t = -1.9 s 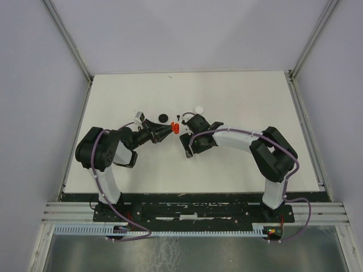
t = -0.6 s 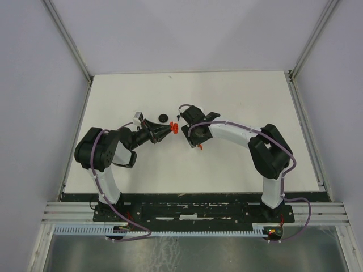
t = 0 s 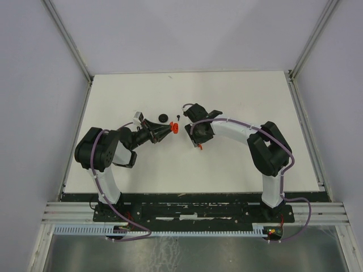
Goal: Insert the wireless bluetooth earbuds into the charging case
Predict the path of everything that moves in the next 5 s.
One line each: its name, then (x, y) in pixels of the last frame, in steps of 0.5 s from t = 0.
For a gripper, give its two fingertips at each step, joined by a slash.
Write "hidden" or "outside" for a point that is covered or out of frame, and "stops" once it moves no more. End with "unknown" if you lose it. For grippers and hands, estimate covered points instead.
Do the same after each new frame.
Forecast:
orange charging case: (174, 128) (174, 128) (174, 128) (174, 128) (174, 128) (174, 128) (174, 128) (179, 126) (184, 126) stops
orange earbud: (200, 147) (200, 147) (200, 147) (200, 147) (200, 147) (200, 147) hidden hidden (187, 118) stops
robot's left gripper: (172, 129)/(171, 126) (172, 129)/(171, 126) (171, 128)/(171, 126) (171, 128)/(171, 126) (171, 128)/(171, 126) (171, 128)/(171, 126) (171, 128)/(171, 126) (175, 127)/(174, 125) (181, 127)/(181, 125) (183, 125)/(183, 123) (184, 125)/(183, 123)
robot's right gripper: (195, 145)/(203, 141) (196, 147)/(203, 144) (195, 148)/(202, 145) (196, 147)/(202, 144) (197, 146)/(201, 144) (198, 146)/(200, 144) (197, 131)/(200, 130) (191, 116)/(193, 115) (188, 118)/(189, 116) (186, 121)/(188, 119) (186, 121)/(188, 120)

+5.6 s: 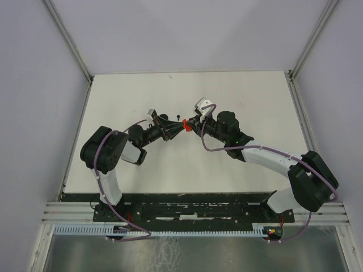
robot's right gripper: (186, 122)/(188, 120) (186, 122)/(188, 120) (186, 121)/(188, 119) (188, 121)/(189, 119) (188, 122)/(190, 120) (188, 123)/(195, 116) (205, 101)/(219, 98) (205, 119)/(218, 116) (197, 123)/(209, 119) (194, 125)/(205, 120) (191, 125)/(198, 121)

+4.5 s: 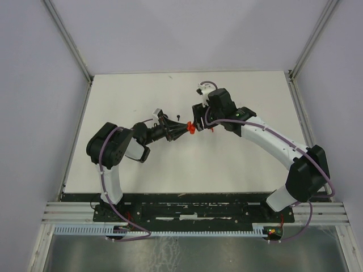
robot's right gripper: (194, 125)/(205, 120) (190, 125)/(197, 121) (190, 126)/(195, 123) (190, 128)/(195, 124) (191, 127)/(194, 126) (193, 125)/(195, 123) (195, 120)/(197, 119) stops

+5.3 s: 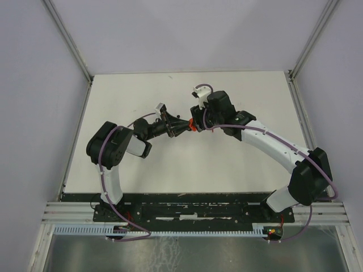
robot's right gripper: (192, 124)/(201, 118) (193, 122)/(202, 117) (193, 122)/(203, 116) (193, 121)/(203, 116) (193, 120)/(203, 115) (194, 120)/(204, 115) (195, 119)/(205, 114) (198, 119)/(209, 114) (199, 122)/(210, 116) stops

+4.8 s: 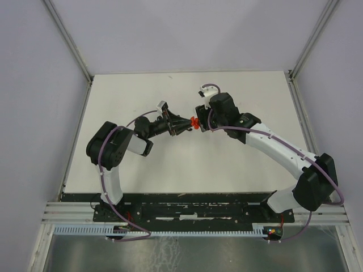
orange charging case: (195, 123) (195, 123) (196, 124) (193, 125) (189, 127) stops
robot's left gripper: (193, 124)/(192, 122) (193, 124)/(192, 122) (193, 125)/(193, 122) (189, 126)/(189, 124) (187, 128)/(186, 126) stops
robot's right gripper: (199, 123)/(209, 118) (198, 123)/(209, 118) (198, 123)/(209, 118) (210, 116)/(222, 112) (207, 125)/(216, 122) (205, 125)/(213, 123) (207, 126)/(214, 123) (208, 127)/(214, 125) (209, 128)/(214, 127) stops

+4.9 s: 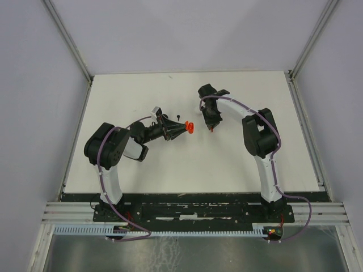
orange charging case: (189, 128) (190, 127) (193, 124) (195, 124) (196, 124) (196, 124) (196, 124) (197, 124) (197, 123) (197, 121) (197, 120)
orange earbud: (212, 129) hidden hidden hidden (199, 119) (199, 119) (199, 120) (199, 121) (199, 121) (200, 119) hidden
robot's left gripper: (187, 128)/(186, 126) (188, 128)/(187, 125) (191, 125)/(190, 122) (194, 125)/(193, 122) (194, 125)/(194, 123) (194, 124)/(194, 122) (194, 124)/(194, 122) (194, 124)/(194, 122) (195, 124)/(194, 121) stops
robot's right gripper: (211, 128)/(212, 128) (212, 115)/(212, 115) (209, 114)/(209, 114) (200, 117)/(200, 117) (198, 119)/(198, 119) (198, 120)/(198, 120) (198, 120)/(198, 120) (199, 121)/(199, 121) (199, 121)/(200, 120) (198, 123)/(201, 119) (204, 117)/(218, 107)

